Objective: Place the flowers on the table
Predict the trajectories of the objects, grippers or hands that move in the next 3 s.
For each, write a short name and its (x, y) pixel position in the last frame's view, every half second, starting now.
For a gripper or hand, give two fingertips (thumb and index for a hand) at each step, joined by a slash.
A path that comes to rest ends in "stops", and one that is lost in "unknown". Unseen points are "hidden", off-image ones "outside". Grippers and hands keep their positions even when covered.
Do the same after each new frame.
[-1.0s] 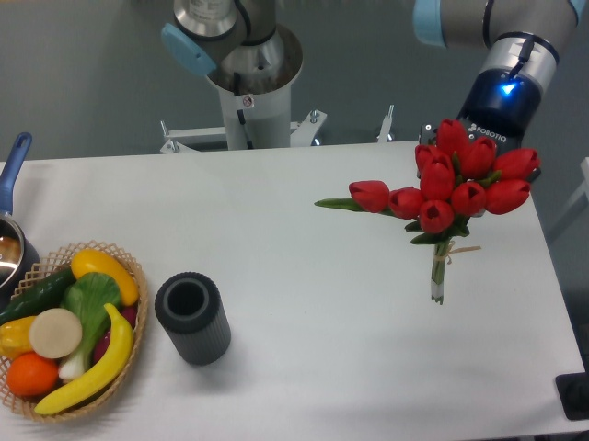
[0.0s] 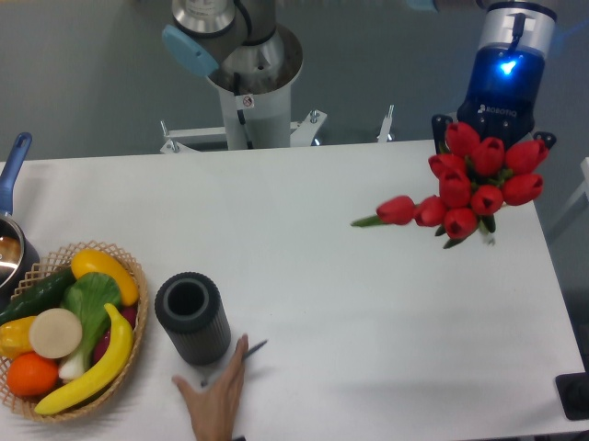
red tulip bouquet: (473, 189) (467, 216) (450, 244) (433, 262) (424, 270) (426, 287) (426, 289)
dark gray ribbed vase: (192, 318) (232, 314) (253, 311) stops
human hand: (176, 379)/(244, 337) (215, 353)/(269, 323) outside outside outside outside outside
gripper: (491, 206)/(457, 200) (494, 212)/(468, 208) (471, 241)/(449, 236) (452, 258)/(433, 251) (439, 266)/(419, 257) (444, 271)/(415, 259) (486, 258)/(434, 241)

